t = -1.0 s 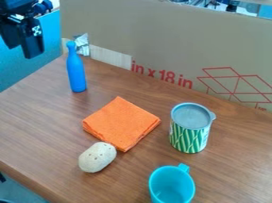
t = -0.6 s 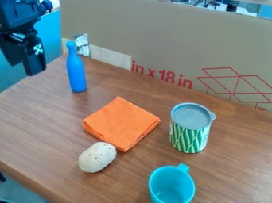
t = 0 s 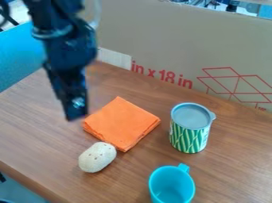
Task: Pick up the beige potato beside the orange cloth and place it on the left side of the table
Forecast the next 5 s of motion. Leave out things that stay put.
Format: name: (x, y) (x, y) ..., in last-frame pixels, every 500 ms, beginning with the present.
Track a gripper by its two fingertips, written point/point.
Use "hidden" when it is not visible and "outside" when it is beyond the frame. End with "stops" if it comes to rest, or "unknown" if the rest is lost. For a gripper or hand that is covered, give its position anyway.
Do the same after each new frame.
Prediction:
beige potato: (97, 157) (97, 157) (97, 157) (97, 157) (97, 157) (97, 157) (93, 156) (91, 154) (69, 97) (37, 96) (5, 114)
black robot gripper: (77, 118)/(67, 100) (91, 148)/(82, 126) (94, 154)/(81, 131) (97, 160)/(80, 136) (99, 159)/(78, 135) (106, 165)/(86, 144) (106, 170)/(87, 150) (102, 166)/(87, 148) (81, 105)/(65, 89) (46, 106)/(31, 90) (15, 123)/(0, 107)

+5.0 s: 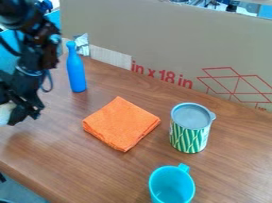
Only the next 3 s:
beige potato: (5, 114) (7, 115) (8, 117) (10, 118) (12, 119) (14, 119) (15, 120)
black robot gripper: (15, 123)/(0, 107) (18, 123)/(0, 108) (22, 122)/(0, 110) (25, 122)/(0, 111) (32, 113)/(5, 104) (40, 102)/(11, 94) (44, 95)/(15, 88)

